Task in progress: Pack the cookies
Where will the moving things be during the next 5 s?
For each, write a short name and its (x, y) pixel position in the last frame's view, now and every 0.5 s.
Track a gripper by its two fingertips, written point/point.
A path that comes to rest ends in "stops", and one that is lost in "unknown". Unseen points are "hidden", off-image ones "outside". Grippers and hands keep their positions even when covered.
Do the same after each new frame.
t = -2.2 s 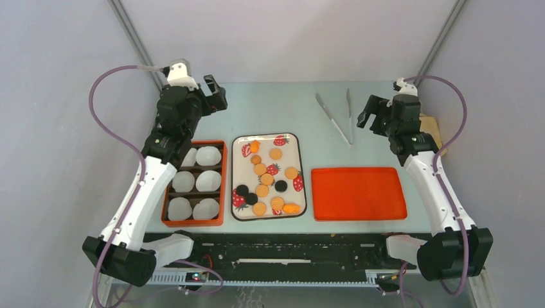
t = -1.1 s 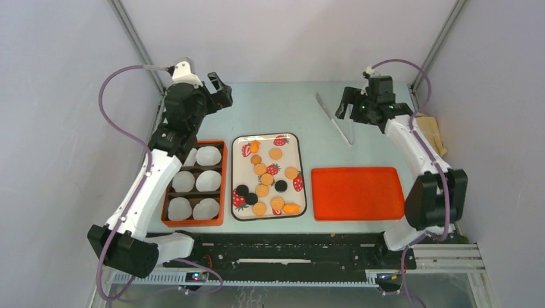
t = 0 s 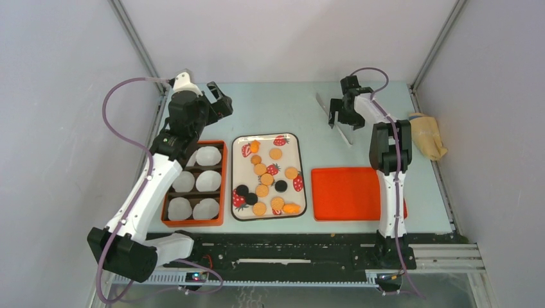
metal tongs: (340, 117) (340, 117) (340, 117) (340, 113) (344, 93) (343, 100) (342, 113) (342, 117) (342, 118) (333, 124) (305, 158)
orange box with white paper cups: (194, 183) (194, 183) (194, 183) (194, 183) (194, 183) (194, 183) (194, 183) (198, 176) (207, 151) (212, 140) (212, 140)
left gripper: (192, 87)/(211, 83) (193, 87)/(212, 83) (194, 88)/(213, 85) (195, 89)/(213, 86) (195, 91)/(212, 88) (196, 116)/(216, 112) (197, 146)/(220, 139) (203, 148)/(226, 140) (216, 122)/(238, 114) (228, 108)/(249, 98) (209, 72)/(227, 67)
right gripper: (331, 126)/(353, 129) (331, 125)/(353, 128) (331, 124)/(352, 127) (336, 126)/(348, 127) (339, 110)/(351, 111) (339, 116)/(352, 117) (338, 128)/(352, 128) (339, 134)/(353, 134) (338, 134)/(352, 134) (331, 142)/(345, 140) (310, 175)/(321, 169)

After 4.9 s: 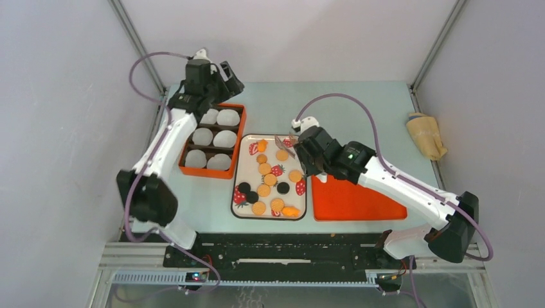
metal tongs: (305, 156) (303, 172) (298, 177) (296, 176) (295, 170) (295, 162) (322, 132) (347, 129) (350, 134) stops
left gripper: (207, 67)/(226, 62) (223, 103)/(240, 99) (224, 111)/(241, 107) (222, 112)/(240, 108) (220, 113)/(237, 109) (218, 113)/(235, 110) (217, 114)/(234, 110) (217, 117)/(234, 114) stops
right gripper: (310, 173)/(321, 168) (306, 187)/(318, 182) (301, 191)/(311, 187) (297, 191)/(308, 187) (295, 186)/(306, 182) (294, 178)/(305, 175) (319, 149)/(332, 147) (339, 144)/(352, 145) (330, 142)/(358, 145) (320, 140)/(337, 142) (309, 138)/(315, 138)

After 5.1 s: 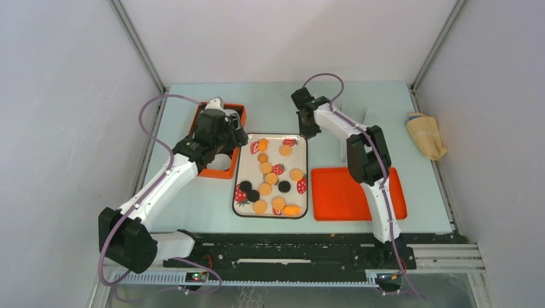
orange box with white paper cups: (212, 140) (212, 140) (212, 140) (212, 140) (212, 140) (212, 140) (212, 140) (212, 140) (214, 140) (222, 146) (234, 154)
strawberry-print tray of cookies: (271, 175) (271, 175) (272, 175) (272, 174) (272, 172) (273, 159) (277, 134) (278, 122) stops
left gripper: (218, 118)/(235, 115) (201, 114)/(218, 110) (184, 110)/(200, 105) (173, 115)/(188, 108) (170, 120)/(184, 113) (173, 119)/(188, 113) (198, 123)/(212, 119) (227, 154)/(232, 152) (229, 162)/(233, 161) (240, 170)/(244, 169) (259, 172)/(263, 170)
right gripper: (306, 138)/(309, 137) (293, 171)/(296, 170) (280, 204)/(283, 203) (271, 226)/(274, 225) (270, 223)/(273, 223) (273, 206)/(276, 205) (276, 176)/(279, 175) (285, 165)/(288, 164) (288, 159)/(292, 159) (290, 158)/(294, 158) (297, 156)/(300, 156)

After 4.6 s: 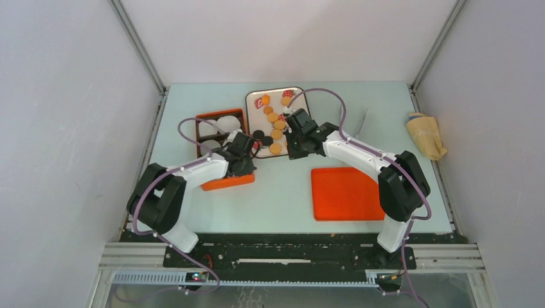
orange box with white paper cups: (225, 149) (237, 156) (253, 153) (257, 152) (259, 152) (262, 153) (275, 164) (272, 170) (268, 176) (264, 183) (261, 186)
strawberry-print tray of cookies: (279, 122) (282, 122) (289, 118) (293, 116) stops
left gripper: (244, 173)/(249, 171) (264, 172)/(268, 170) (282, 155)/(286, 153) (244, 128)/(248, 125) (218, 120)/(221, 117) (219, 132)/(222, 130) (227, 151)/(230, 148) (227, 151)/(230, 149) (228, 153)/(231, 150) (229, 156)/(232, 153) (229, 157)/(233, 155)
right gripper: (290, 158)/(294, 158) (299, 155)/(302, 155) (309, 151)/(312, 151) (310, 153)/(313, 153) (309, 153)/(313, 153) (317, 140)/(320, 140) (310, 135)/(313, 135) (289, 139)/(293, 139) (281, 140)/(284, 140) (294, 134)/(298, 134) (302, 146)/(305, 145)

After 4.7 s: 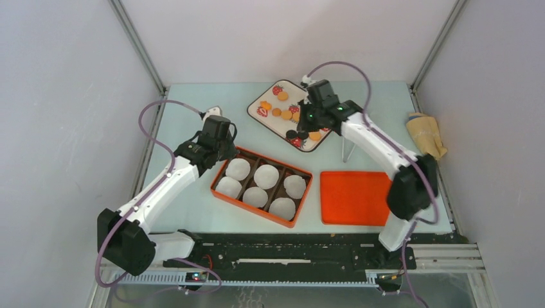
orange box with white paper cups: (261, 186) (261, 186) (264, 184) (269, 178) (269, 176) (269, 176) (269, 176) (269, 179) (269, 183) (268, 191) (268, 191)
strawberry-print tray of cookies: (295, 116) (295, 116) (295, 116) (295, 116) (295, 116) (295, 116) (295, 116) (291, 121) (284, 130) (282, 139) (282, 140)
right gripper: (301, 131)/(304, 131) (303, 159)/(306, 158) (305, 172)/(309, 171) (309, 162)/(313, 161) (314, 141)/(318, 141) (318, 124)/(321, 124) (285, 127)/(289, 127) (282, 139)/(286, 139) (281, 151)/(285, 151) (287, 162)/(291, 161) (293, 166)/(297, 165)

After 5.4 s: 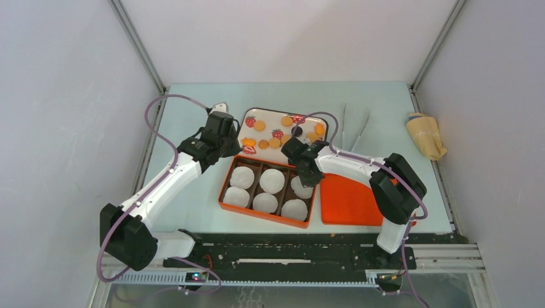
metal tongs: (352, 134) (352, 134) (352, 134) (352, 134) (352, 134) (352, 134) (353, 132) (351, 133) (343, 141) (346, 164) (347, 174)
orange box with white paper cups: (268, 191) (278, 189) (279, 183) stops
right gripper: (307, 185)/(312, 185) (317, 173)/(321, 172) (314, 164)/(319, 163) (323, 142)/(339, 144) (330, 139)/(354, 144) (338, 139)/(361, 146) (340, 138)/(360, 144) (343, 143)/(354, 146) (339, 146)/(348, 147) (343, 168)/(352, 167) (343, 175)/(352, 174)

